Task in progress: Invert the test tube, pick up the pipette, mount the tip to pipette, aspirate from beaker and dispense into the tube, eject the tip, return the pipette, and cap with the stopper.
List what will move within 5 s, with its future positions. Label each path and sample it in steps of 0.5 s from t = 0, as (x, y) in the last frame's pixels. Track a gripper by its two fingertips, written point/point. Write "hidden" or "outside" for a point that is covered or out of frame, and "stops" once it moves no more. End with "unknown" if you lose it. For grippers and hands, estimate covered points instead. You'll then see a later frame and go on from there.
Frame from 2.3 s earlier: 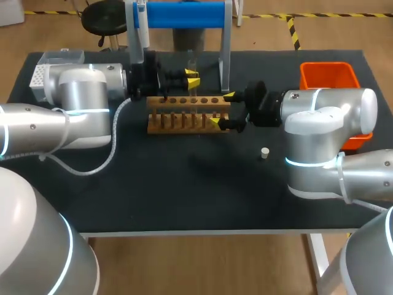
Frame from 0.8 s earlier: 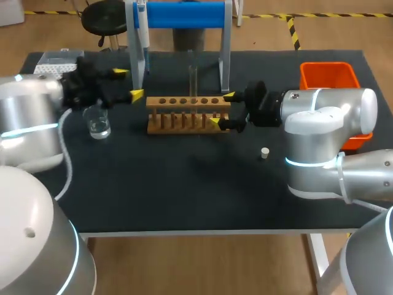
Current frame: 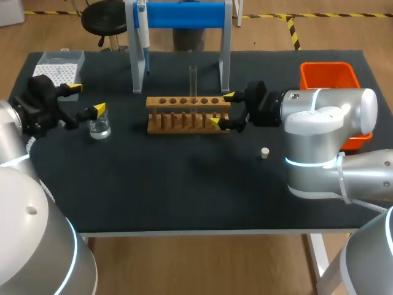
robot's left gripper: (83, 88)/(103, 104) (45, 97)/(70, 110) (15, 88)/(44, 97) (16, 79)/(44, 87) (23, 75)/(50, 81) (29, 74)/(57, 78) (35, 72)/(62, 76) (38, 72)/(64, 75) (43, 71)/(63, 73) (45, 69)/(62, 71) (52, 68)/(58, 69)

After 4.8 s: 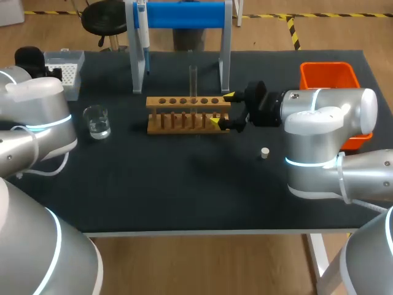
robot's left gripper: (48, 68)/(60, 69) (53, 68)/(59, 69) (54, 67)/(61, 68) (55, 68)/(61, 68) (55, 68)/(62, 69) (58, 68)/(60, 69) (58, 68)/(60, 68) (57, 64)/(59, 64) (54, 58)/(56, 59) (52, 54)/(54, 55) (52, 47)/(54, 47)

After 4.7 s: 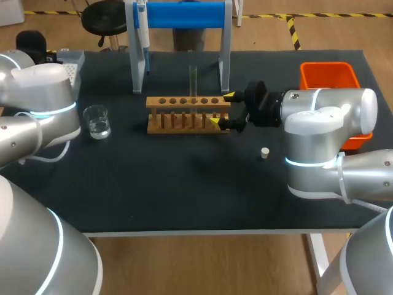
translucent blue pipette tip: hidden hidden (67, 46) (79, 50) (119, 61) (157, 74) (182, 79) (191, 79) stops
robot's left gripper: (52, 53)/(54, 53) (57, 42)/(59, 43) (67, 35)/(68, 36) (78, 38)/(79, 39) (124, 55)/(125, 57) (164, 65)/(165, 66) (187, 70)/(188, 72) (200, 71)/(200, 73) stops

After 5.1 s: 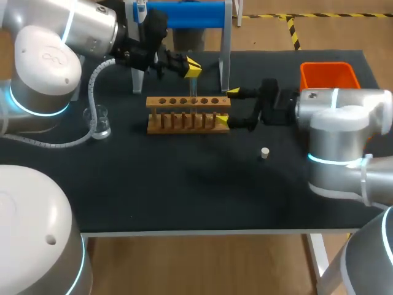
translucent blue pipette tip: (194, 78) (194, 78) (194, 78) (193, 77) (191, 78) (191, 79) (191, 79) (191, 79) (191, 79) (194, 81) (200, 86)
robot's right gripper: (216, 118)/(224, 96) (231, 118)/(232, 94) (224, 112)/(221, 88) (207, 106)/(204, 82) (201, 104)/(198, 80) (194, 98)/(191, 75) (184, 94)/(180, 71) (180, 90)/(178, 78) (180, 89)/(178, 80) (182, 85)/(181, 83) (183, 86)/(183, 84)

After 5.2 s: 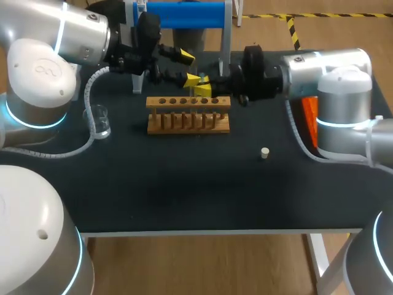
translucent blue pipette tip: (202, 87) (241, 101) (275, 111) (284, 116) (289, 119) stops
robot's left gripper: (195, 62)/(199, 78) (194, 58)/(201, 82) (194, 58)/(201, 82) (194, 58)/(201, 82) (194, 58)/(201, 82) (194, 58)/(201, 82) (152, 56)/(163, 76) (112, 45)/(129, 62) (109, 38)/(130, 52) (112, 34)/(138, 44) (119, 33)/(147, 40)
robot's right gripper: (191, 89)/(190, 87) (231, 104)/(230, 102) (264, 114)/(263, 112) (279, 122)/(278, 120) stops

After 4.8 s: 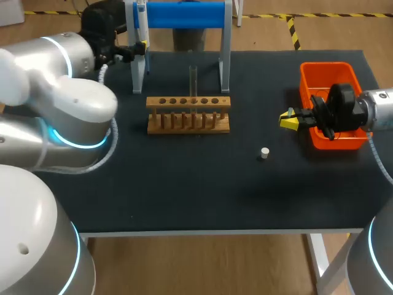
robot's left gripper: (117, 34)/(144, 42) (121, 30)/(150, 35) (122, 22)/(152, 24) (124, 18)/(153, 19) (124, 19)/(152, 20) (129, 16)/(150, 18) (134, 14)/(148, 15) (137, 14)/(149, 15) (137, 14)/(148, 15) (139, 15)/(146, 15) (137, 3)/(145, 4)

